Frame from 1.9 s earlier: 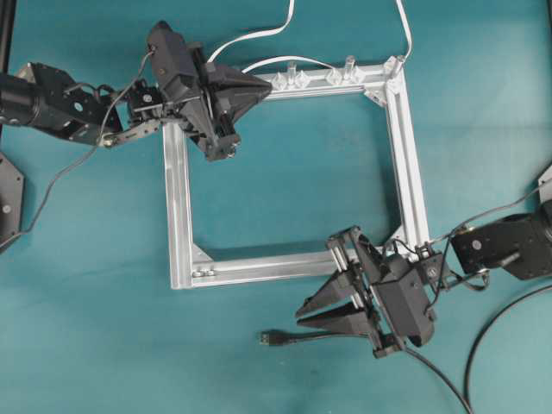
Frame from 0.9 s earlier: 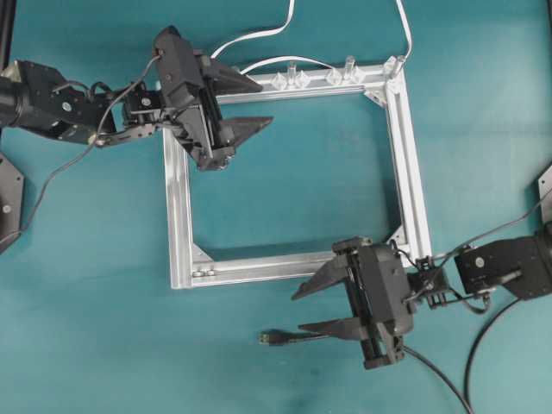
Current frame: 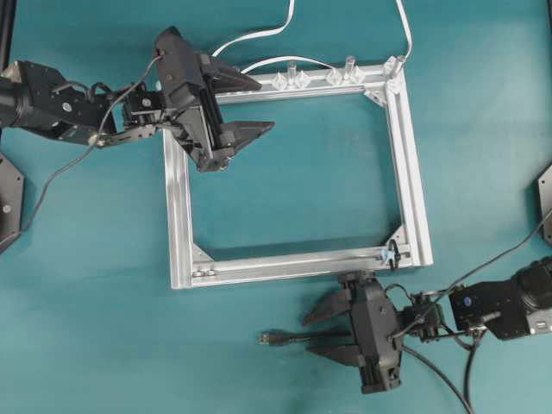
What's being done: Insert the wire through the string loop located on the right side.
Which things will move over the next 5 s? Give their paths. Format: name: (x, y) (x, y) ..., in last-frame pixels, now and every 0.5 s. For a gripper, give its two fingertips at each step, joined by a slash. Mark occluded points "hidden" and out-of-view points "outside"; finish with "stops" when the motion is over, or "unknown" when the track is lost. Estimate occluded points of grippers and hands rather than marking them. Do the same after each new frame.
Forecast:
black USB cable: (417, 354) (417, 354) (417, 354) (424, 355) (429, 356) (433, 356) (452, 350) (473, 340) (485, 326) (488, 310) (491, 301)
robot's right gripper: (309, 371)/(301, 322) (308, 369)/(302, 320) (311, 346)/(311, 342) (313, 345)/(313, 345) (320, 355)/(320, 355) (323, 358)/(323, 357) (348, 352)/(348, 352) (422, 329)/(422, 328) (455, 300)/(455, 300) (457, 264)/(457, 264) (462, 239)/(462, 239)

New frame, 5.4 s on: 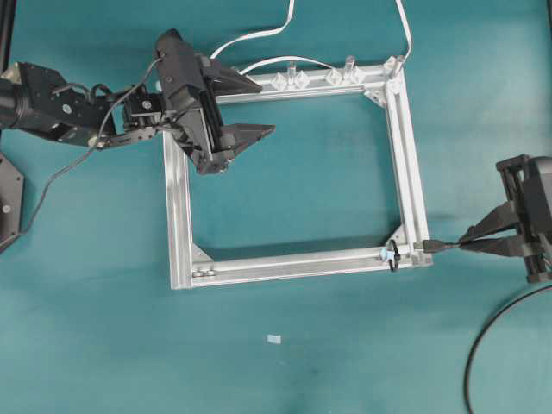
black USB cable: (492, 297) (492, 297) (492, 297) (492, 297) (492, 297) (491, 297) (489, 296) (488, 296) (488, 302) (485, 306) (482, 306)
robot's right gripper: (463, 238)/(463, 238) (463, 238)/(463, 238) (463, 238)/(463, 238) (463, 238)/(463, 238) (463, 238)/(463, 238) (460, 239)/(460, 239) (451, 239)/(451, 239) (437, 242)/(437, 242) (423, 247)/(423, 247) (407, 251)/(407, 250) (396, 252)/(396, 252)

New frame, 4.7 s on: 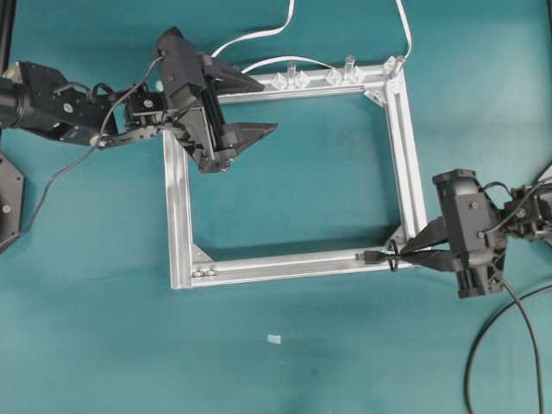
black USB cable: (484, 306) (481, 305) (481, 305) (481, 305) (481, 305) (481, 305) (481, 305) (480, 305) (476, 305) (466, 302) (438, 290)
robot's left gripper: (260, 81)/(277, 131) (260, 86)/(277, 136) (279, 160)/(288, 213) (277, 209)/(282, 262) (332, 226)/(340, 279) (372, 238)/(379, 290) (374, 253)/(376, 270) (372, 253)/(374, 270) (369, 253)/(371, 270) (354, 246)/(357, 263) (287, 235)/(289, 253)
robot's right gripper: (401, 252)/(401, 252) (396, 252)/(396, 252) (396, 252)/(396, 252) (396, 252)/(396, 252) (396, 252)/(396, 252) (396, 252)/(396, 252) (400, 252)/(400, 251) (400, 251)/(400, 251) (402, 258)/(400, 246) (422, 281)/(413, 226) (426, 280)/(417, 225)

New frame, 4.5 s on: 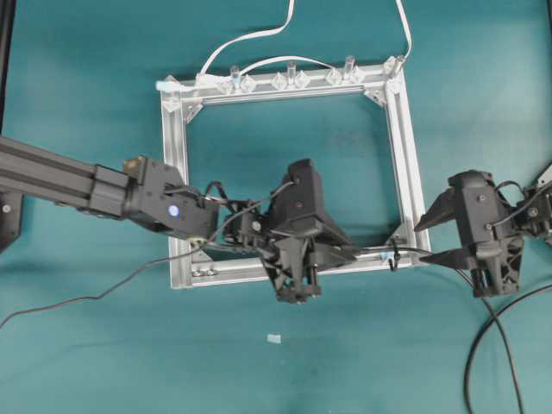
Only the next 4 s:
black USB cable: (466, 302) (437, 290) (408, 277) (396, 273) stops
robot's left gripper: (353, 246)/(356, 263) (285, 235)/(287, 252) (211, 227)/(213, 244) (160, 241)/(160, 258) (152, 248)/(154, 264) (141, 236)/(144, 275) (143, 231)/(144, 274) (148, 207)/(146, 250) (143, 178)/(142, 222)
robot's right gripper: (422, 281)/(414, 226) (426, 280)/(417, 225) (425, 280)/(417, 225) (426, 280)/(417, 225) (425, 279)/(417, 225) (424, 279)/(416, 224) (427, 274)/(419, 220) (421, 249)/(416, 193) (418, 225)/(417, 169)

